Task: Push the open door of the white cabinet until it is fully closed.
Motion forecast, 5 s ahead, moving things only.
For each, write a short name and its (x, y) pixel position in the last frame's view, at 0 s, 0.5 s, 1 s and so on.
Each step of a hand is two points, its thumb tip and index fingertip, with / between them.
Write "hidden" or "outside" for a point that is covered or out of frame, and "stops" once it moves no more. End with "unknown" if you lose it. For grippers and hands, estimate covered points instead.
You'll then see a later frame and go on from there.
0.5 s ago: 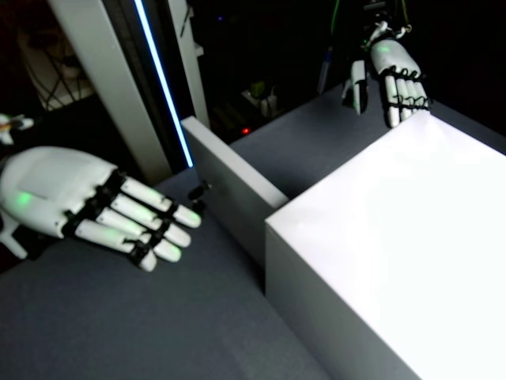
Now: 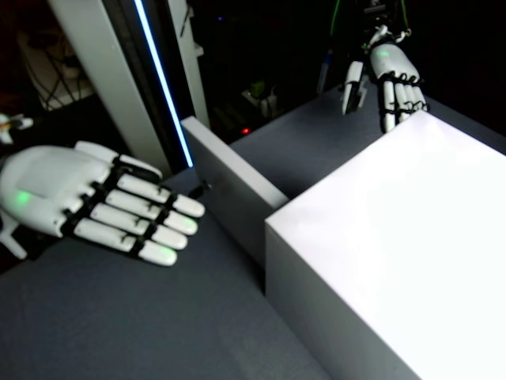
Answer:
white cabinet door: (235, 196) (235, 196) (235, 196) (241, 194) (270, 186) (294, 180) (297, 180) (298, 180) hidden hidden hidden
left robot hand: (160, 177)/(202, 211) (163, 169)/(206, 202) (166, 162)/(210, 192) (170, 156)/(216, 184) (180, 152)/(235, 175) (193, 147)/(252, 166) (218, 144)/(268, 157) (236, 147)/(282, 157) (248, 151)/(298, 157) (261, 154)/(314, 158) (263, 154)/(321, 162)
right robot hand: (345, 112)/(390, 133) (346, 113)/(391, 132) (347, 114)/(392, 131) (348, 115)/(393, 130) (350, 116)/(395, 130) (351, 116)/(397, 129) (353, 116)/(399, 127) (353, 115)/(400, 126) (353, 113)/(402, 125) stops

